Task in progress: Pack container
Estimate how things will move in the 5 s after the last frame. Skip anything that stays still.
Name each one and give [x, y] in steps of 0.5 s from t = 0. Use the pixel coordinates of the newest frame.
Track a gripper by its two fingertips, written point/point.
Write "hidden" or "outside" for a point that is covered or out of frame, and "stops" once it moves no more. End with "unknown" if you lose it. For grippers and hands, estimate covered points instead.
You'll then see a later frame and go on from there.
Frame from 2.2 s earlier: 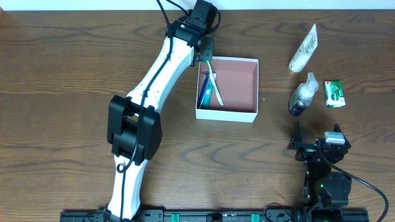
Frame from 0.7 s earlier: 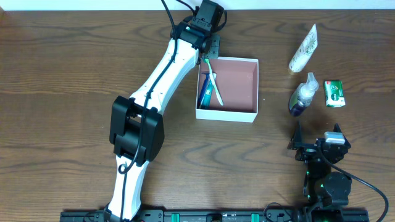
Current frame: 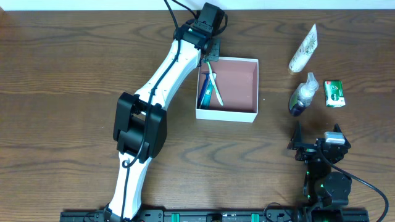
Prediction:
green and white toothbrush: [214, 82] [214, 83] [218, 81] [217, 83] [215, 85] [215, 91] stops
robot's left gripper: [204, 51]/[205, 51] [204, 53]/[205, 53] [204, 55]/[204, 55] [206, 47]/[206, 47] [205, 50]/[205, 50] [204, 53]/[204, 53] [174, 45]/[201, 46] [108, 53]/[135, 47] [76, 61]/[102, 51] stops
robot's right gripper: [299, 122]/[334, 125] [299, 122]/[334, 125] [299, 122]/[334, 125] [299, 122]/[334, 125] [299, 122]/[334, 125] [299, 122]/[334, 125] [299, 122]/[334, 125] [299, 122]/[334, 125] [299, 122]/[334, 125] [329, 118]/[374, 124] [371, 78]/outside

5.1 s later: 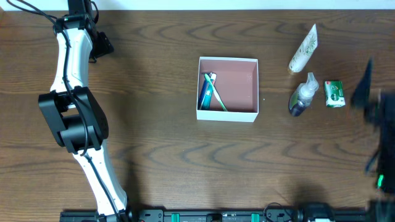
green soap box: [335, 94] [335, 94] [335, 94] [335, 94] [335, 94] [335, 94] [335, 94] [334, 93] [356, 50] [283, 17] [233, 51]
robot's right gripper: [371, 56]/outside [350, 53]/[392, 44] [364, 64]/outside [345, 82]/[375, 84] [332, 86]/[361, 86] [322, 87]/[349, 87] [318, 92]/[344, 95] [327, 97]/[336, 98] [353, 53]/[366, 55] [272, 14]/[285, 15] [229, 50]/[242, 52]

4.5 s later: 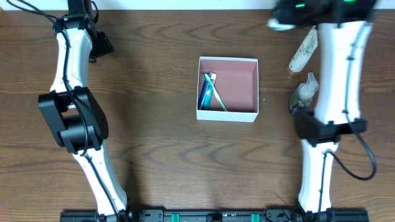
green soap box: [283, 17] [233, 51] [231, 73] [226, 84] stops
robot's right gripper: [272, 14]/[285, 15] [229, 50]/[242, 52] [228, 74]/[239, 76] [223, 86]/[233, 87] [221, 83]/[232, 83] [219, 86]/[234, 86] [216, 85]/[237, 86] [231, 35]/[255, 39] [291, 27]/[317, 35] [303, 25]/[333, 33] [328, 24]/[367, 27]

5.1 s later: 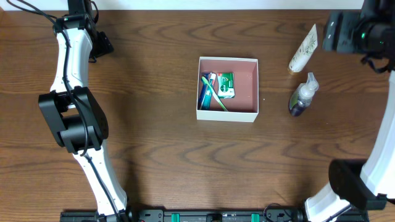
clear pump bottle with blue liquid: [303, 96] [303, 96] [303, 96] [303, 96] [303, 96] [303, 96] [302, 96] [301, 84] [290, 60] [264, 61] [253, 61]
robot's right gripper: [325, 32]/[366, 35] [304, 85]/[341, 86] [303, 87]/[337, 89] [297, 89]/[326, 91] [300, 78]/[321, 79] [298, 84]/[317, 85] [302, 84]/[311, 85] [305, 72]/[314, 73] [288, 37]/[297, 37] [258, 35]/[266, 35] [243, 46]/[251, 46]

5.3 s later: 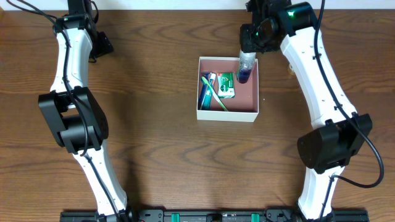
clear pump bottle with blue liquid: [246, 62] [247, 69] stops
white tube with leaf print: [304, 51] [304, 51] [304, 51] [304, 51] [304, 51] [305, 51] [307, 40] [284, 41] [245, 70] [252, 84] [252, 84]
robot's right gripper: [243, 44]/[252, 44] [242, 50]/[253, 50] [240, 44]/[252, 44] [292, 14]/[308, 16] [321, 38]/[336, 42] [308, 47]/[316, 49] [317, 40]/[317, 40] [306, 25]/[306, 25] [254, 67]/[254, 67] [256, 71]/[256, 71] [257, 72]/[257, 72]

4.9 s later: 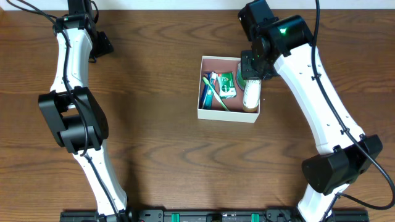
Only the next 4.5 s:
robot's right gripper: [258, 72]/[258, 72] [255, 76]/[257, 76] [254, 73]/[257, 73] [255, 65]/[264, 65] [274, 47]/[282, 48] [257, 50]/[268, 51] [254, 59]/[265, 60] [258, 68]/[258, 68] [259, 78]/[259, 78] [255, 73]/[264, 73]

